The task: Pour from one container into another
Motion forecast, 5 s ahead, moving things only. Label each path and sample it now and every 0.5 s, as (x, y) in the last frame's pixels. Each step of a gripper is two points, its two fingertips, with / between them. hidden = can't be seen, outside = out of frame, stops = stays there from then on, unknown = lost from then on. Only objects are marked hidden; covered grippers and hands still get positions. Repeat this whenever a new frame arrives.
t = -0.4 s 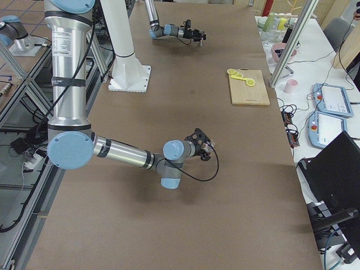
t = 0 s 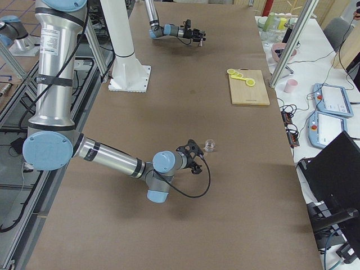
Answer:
robot's left gripper: (206, 37)/(206, 41) (205, 35)/(205, 42) (205, 33)/(205, 40) (205, 29)/(205, 36) (206, 29)/(204, 35) (207, 32)/(205, 37) (211, 35)/(208, 41) (224, 26)/(220, 34) (228, 17)/(223, 25) (227, 15)/(222, 22) (220, 5)/(216, 10)
robot's right gripper: (190, 153)/(200, 167) (189, 162)/(197, 177) (190, 167)/(196, 183) (194, 164)/(194, 182) (191, 164)/(185, 182) (183, 169)/(180, 187) (179, 171)/(178, 191) (179, 171)/(177, 191) (180, 170)/(178, 190) stops

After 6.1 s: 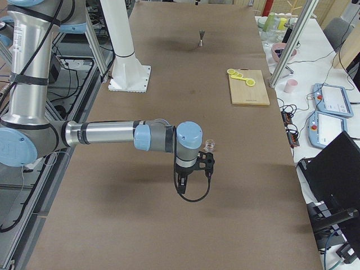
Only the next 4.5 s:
robot's left gripper: (199, 4)/(196, 7) outside/(191, 3) outside/(189, 1) outside outside stops

